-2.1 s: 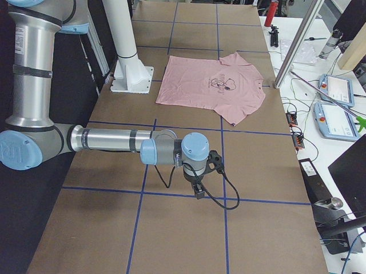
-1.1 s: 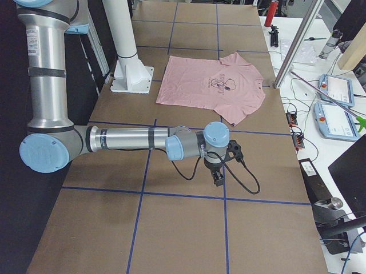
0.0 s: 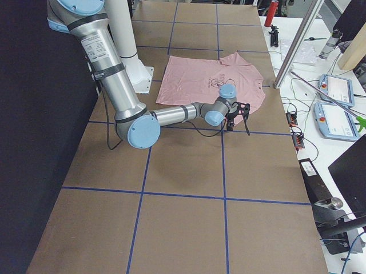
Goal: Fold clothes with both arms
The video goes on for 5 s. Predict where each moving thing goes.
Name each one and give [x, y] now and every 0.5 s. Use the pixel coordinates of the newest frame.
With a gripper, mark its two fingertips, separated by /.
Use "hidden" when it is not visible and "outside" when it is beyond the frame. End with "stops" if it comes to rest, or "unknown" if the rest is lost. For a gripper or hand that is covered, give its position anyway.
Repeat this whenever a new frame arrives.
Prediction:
robot's left gripper: outside outside outside outside outside outside outside [217, 8]/[215, 11] [229, 27]/[229, 33] [237, 40]/[236, 45] [238, 46]/[237, 51]
robot's right gripper: [233, 118]/[231, 130] [235, 118]/[233, 128] [235, 120]/[234, 126] [234, 120]/[234, 121] [237, 105]/[237, 106] [236, 97]/[236, 98] [236, 92]/[235, 99] [233, 90]/[233, 101] [223, 97]/[222, 111] [205, 96]/[203, 111] [203, 96]/[201, 111]

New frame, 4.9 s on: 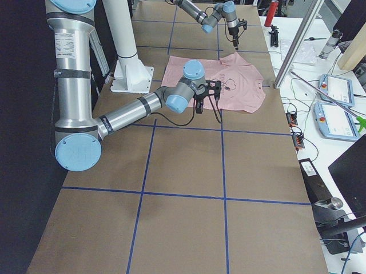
robot's left gripper: [238, 45]/[238, 50] [237, 50]/[236, 54] [237, 53]/[237, 55] [238, 52]/[238, 52] [235, 57]/[235, 57] [240, 65]/[240, 65] [241, 66]/[241, 67] [230, 58]/[230, 62] [215, 53]/[215, 54] [211, 50]/[212, 51] [211, 49]/[212, 50]
robot's right gripper: [203, 95]/[201, 111] [204, 96]/[202, 112] [204, 97]/[202, 112] [204, 97]/[202, 112] [207, 96]/[205, 112] [209, 98]/[207, 113] [210, 99]/[208, 113] [209, 95]/[207, 109] [199, 90]/[195, 102] [185, 85]/[179, 97] [172, 86]/[165, 96]

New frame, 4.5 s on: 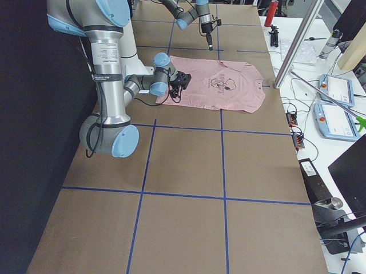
robot's left gripper: [212, 50]/[212, 51] [211, 49]/[212, 50] [211, 49]/[212, 51] [211, 49]/[212, 51] [212, 49]/[212, 50] [211, 49]/[212, 50] [211, 49]/[212, 50] [211, 49]/[212, 50] [196, 48]/[198, 49] [179, 51]/[181, 54] [173, 55]/[175, 58]
robot's right gripper: [186, 85]/[180, 97] [173, 86]/[165, 96] [165, 89]/[156, 98] [161, 94]/[153, 102] [161, 96]/[153, 103] [159, 99]/[155, 103] [159, 100]/[156, 103] [158, 100]/[158, 100] [157, 95]/[157, 95] stops

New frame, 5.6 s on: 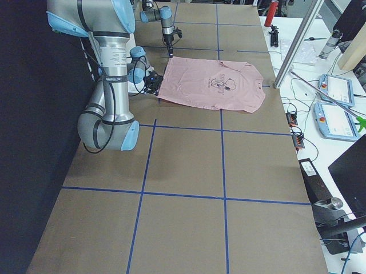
pink T-shirt: [212, 84] [212, 84] [212, 84] [206, 83] [201, 82] [208, 83] [216, 83] [222, 83] stops
robot's left gripper: [171, 57]/[172, 59] [171, 57]/[172, 59] [171, 57]/[171, 58] [163, 56]/[163, 56] [156, 48]/[156, 48] [169, 45]/[169, 45] [199, 47]/[199, 48] [216, 43]/[216, 43] [224, 49]/[224, 49] [228, 54]/[228, 54] [229, 54]/[229, 54]
robot's right gripper: [157, 95]/[157, 95] [157, 95]/[157, 95] [158, 95]/[158, 95] [157, 97]/[157, 97] [153, 97]/[153, 97] [172, 90]/[172, 90] [209, 90]/[209, 90] [234, 91]/[234, 91] [245, 92]/[244, 93] [245, 98]/[245, 98] [246, 100]/[246, 100]

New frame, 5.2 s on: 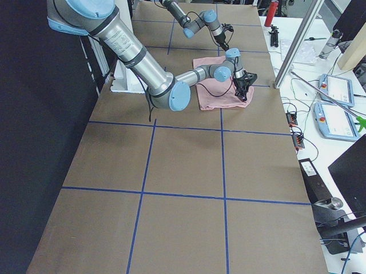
pink T-shirt: [223, 83] [223, 83] [223, 83] [223, 83] [223, 83] [223, 83] [221, 84] [208, 88] [186, 94] [177, 96] [177, 96]
robot's left gripper: [229, 54]/[229, 54] [228, 54]/[229, 55] [227, 52]/[228, 53] [226, 52]/[228, 53] [226, 52]/[228, 53] [226, 52]/[228, 53] [226, 52]/[228, 53] [227, 52]/[228, 53] [223, 52]/[225, 52] [212, 57]/[214, 57] [190, 62]/[193, 64]
robot's right gripper: [245, 100]/[245, 101] [243, 96]/[240, 100] [228, 88]/[222, 97] [210, 97]/[204, 106] [208, 102]/[201, 110] [206, 105]/[201, 110] [200, 107]/[200, 108] [181, 102]/[181, 102] [145, 97]/[145, 97] [136, 92]/[133, 96] [159, 82]/[152, 93]

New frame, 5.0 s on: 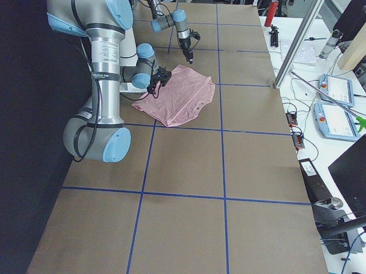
pink T-shirt: [177, 96] [177, 96] [177, 96] [177, 96] [177, 96] [177, 96] [180, 94] [195, 85] [207, 79] [214, 75] [214, 75]
robot's left gripper: [189, 62]/[192, 64] [182, 64]/[184, 67] [179, 65]/[182, 68] [178, 65]/[180, 69] [178, 66]/[179, 68] [179, 67]/[179, 67] [185, 62]/[185, 62] [209, 55]/[209, 55] [241, 56]/[241, 56] [243, 54]/[245, 55] [235, 51]/[236, 52]
robot's right gripper: [162, 83]/[154, 94] [182, 84]/[175, 96] [184, 82]/[177, 94] [184, 83]/[177, 95] [184, 83]/[177, 95] [184, 85]/[177, 96] [184, 84]/[177, 96] [184, 83]/[177, 95] [184, 80]/[177, 92] [184, 73]/[178, 85] [185, 72]/[177, 80]

